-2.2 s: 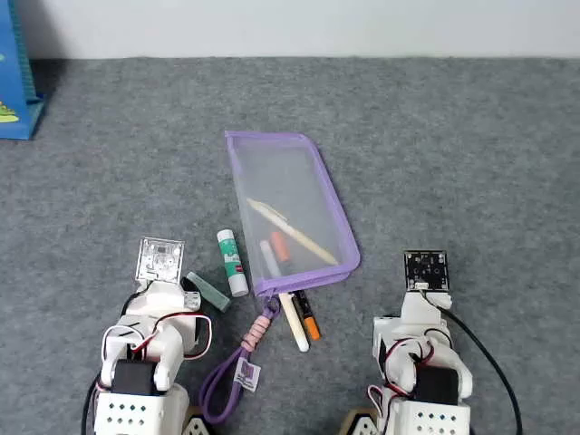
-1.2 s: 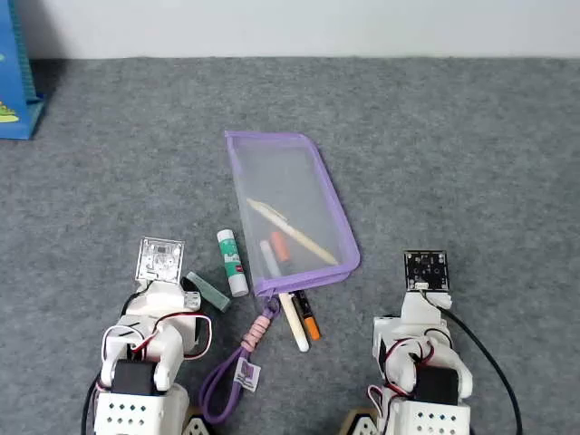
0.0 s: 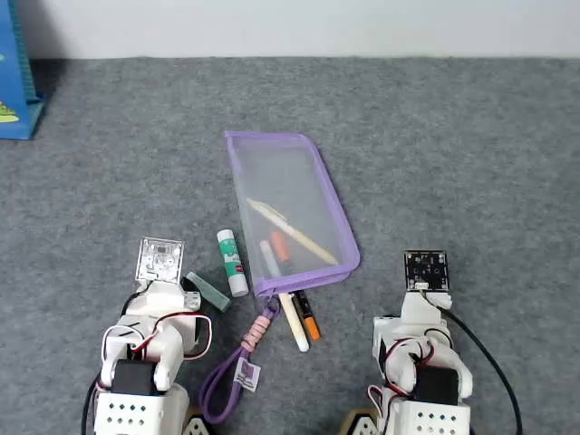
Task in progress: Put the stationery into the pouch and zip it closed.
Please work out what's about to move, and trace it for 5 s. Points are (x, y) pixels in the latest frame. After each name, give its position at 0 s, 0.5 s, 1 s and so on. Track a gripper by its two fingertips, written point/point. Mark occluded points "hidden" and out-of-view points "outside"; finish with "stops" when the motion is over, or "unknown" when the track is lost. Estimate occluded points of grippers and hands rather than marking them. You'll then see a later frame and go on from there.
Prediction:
right gripper: (391, 315)/(400, 314) (392, 300)/(401, 299) (388, 288)/(397, 287) (362, 290)/(371, 288) (319, 308)/(336, 300) (271, 329)/(297, 315) (245, 342)/(270, 327) (250, 341)/(260, 334) (266, 318)/(276, 311) (275, 308)/(285, 301) (283, 299)/(293, 291)

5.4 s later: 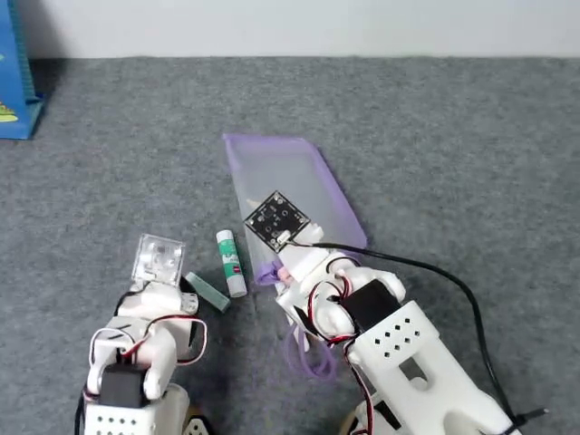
purple mesh zipper pouch: (290, 205) (289, 196) (286, 199) (286, 201) (286, 203) (288, 203) (274, 208) (271, 208) stops
left gripper: (175, 277)/(183, 278) (205, 270)/(248, 279) (221, 252)/(266, 263) (219, 255)/(264, 266) (221, 255)/(264, 266) (223, 252)/(230, 254) (195, 246)/(203, 246) stops
right gripper: (290, 291)/(299, 284) (284, 277)/(294, 271) (282, 292)/(294, 286) (282, 294)/(294, 288) (284, 302)/(296, 295) (285, 313)/(298, 306) (333, 298)/(342, 288) (334, 302)/(352, 290) (263, 311)/(312, 285) (241, 314)/(290, 282) (246, 289)/(264, 279)

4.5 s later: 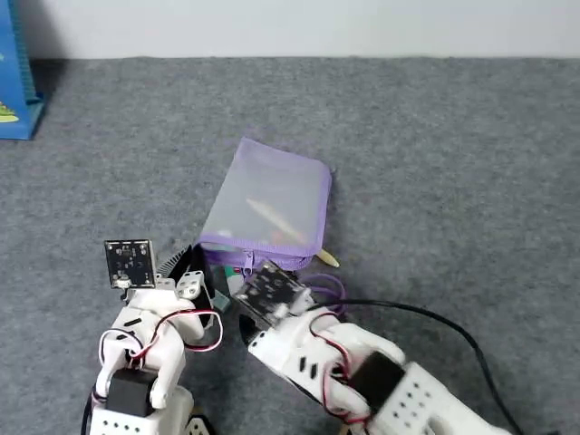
purple mesh zipper pouch: (271, 208) (267, 205) (264, 203) (266, 205) (290, 209) (325, 230) (331, 235) (333, 250) (327, 267) (309, 250) (236, 216)
left gripper: (192, 245)/(199, 245) (192, 245)/(199, 244) (194, 246)/(201, 245) (193, 246)/(200, 245) (201, 252)/(224, 251) (212, 257)/(247, 258) (216, 258)/(264, 263) (207, 255)/(257, 260) (222, 260)/(271, 277) (213, 259)/(230, 263) (149, 244)/(158, 239)
right gripper: (241, 314)/(290, 282) (246, 289)/(264, 279) (290, 275)/(302, 268) (324, 269)/(335, 261) (313, 274)/(324, 268) (297, 292)/(308, 286) (295, 297)/(306, 290) (308, 307)/(319, 301) (310, 333)/(322, 323) (312, 337)/(326, 323) (342, 308)/(394, 278)

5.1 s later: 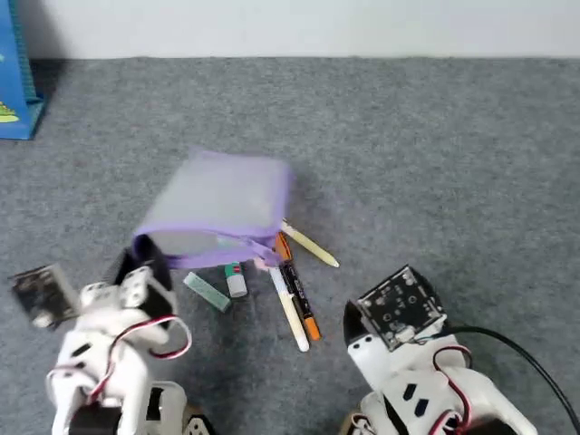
purple mesh zipper pouch: (218, 209) (165, 223) (152, 247) (148, 253) (148, 251) (148, 251) (148, 251) (148, 250) (152, 237) (158, 222) (163, 206)
yellow pen: (293, 232) (293, 232) (293, 232) (293, 232) (293, 232) (285, 237) (297, 245) (342, 253) (316, 222) (271, 182) (227, 141)
left gripper: (134, 240)/(143, 235) (87, 262)/(96, 253) (73, 271)/(83, 263) (70, 268)/(81, 261) (71, 265)/(82, 257) (71, 265)/(82, 257) (71, 265)/(82, 257) (71, 265)/(82, 257) (76, 243)/(86, 237) (82, 215)/(91, 211) (88, 188)/(96, 185)
right gripper: (349, 301)/(411, 267) (335, 259)/(389, 238) (322, 247)/(367, 226) (297, 245)/(335, 223) (270, 236)/(301, 215) (260, 230)/(279, 217) (277, 228)/(287, 222) (320, 223)/(331, 217) (299, 195)/(313, 189) (261, 160)/(280, 155) (223, 126)/(246, 121)

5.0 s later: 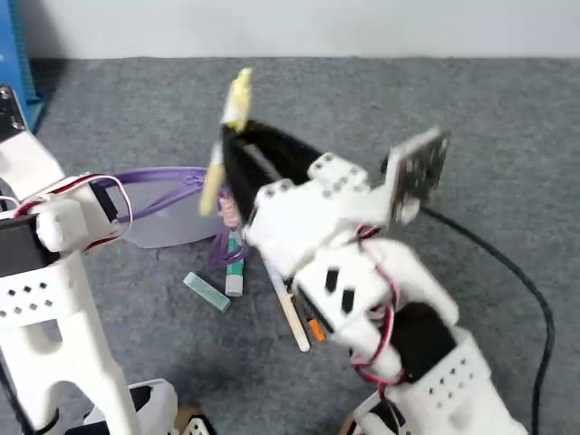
yellow pen: (227, 141) (198, 140) (170, 139) hidden hidden hidden hidden hidden hidden hidden hidden
orange and black marker: (295, 287) hidden hidden hidden (295, 287) (298, 286) (300, 286) (325, 297) (333, 275) (287, 224) (235, 179)
white and cream pen: (284, 296) (284, 296) (284, 296) (284, 296) (284, 296) (285, 293) (287, 290) (304, 287) (304, 287) hidden hidden
right gripper: (223, 126)/(246, 121) (194, 130)/(214, 124) (165, 133)/(181, 128) (216, 185)/(239, 177) (267, 237)/(296, 226) (272, 249)/(300, 236) (277, 260)/(305, 247) (304, 262)/(316, 256) (314, 240)/(327, 235) (269, 203)/(289, 192) (217, 173)/(242, 154)

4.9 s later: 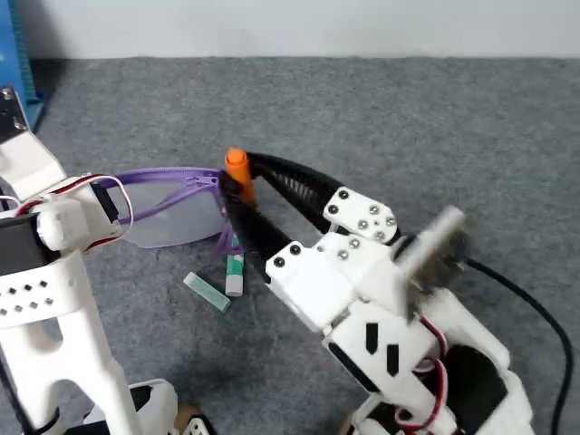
orange and black marker: (240, 179) (213, 182) (186, 185) (159, 188) hidden hidden hidden hidden hidden hidden hidden
white and cream pen: hidden hidden hidden (304, 287) (304, 287) (304, 287) (304, 283) (302, 276) (301, 269) (254, 208) (227, 142)
right gripper: (222, 172)/(247, 154) (196, 175)/(219, 154) (169, 177)/(191, 154) (143, 179)/(163, 154) (246, 213)/(290, 188) (284, 260)/(321, 241) (276, 257)/(307, 240) (272, 243)/(297, 229) (268, 229)/(287, 219) (230, 199)/(251, 184) (210, 139)/(237, 123)

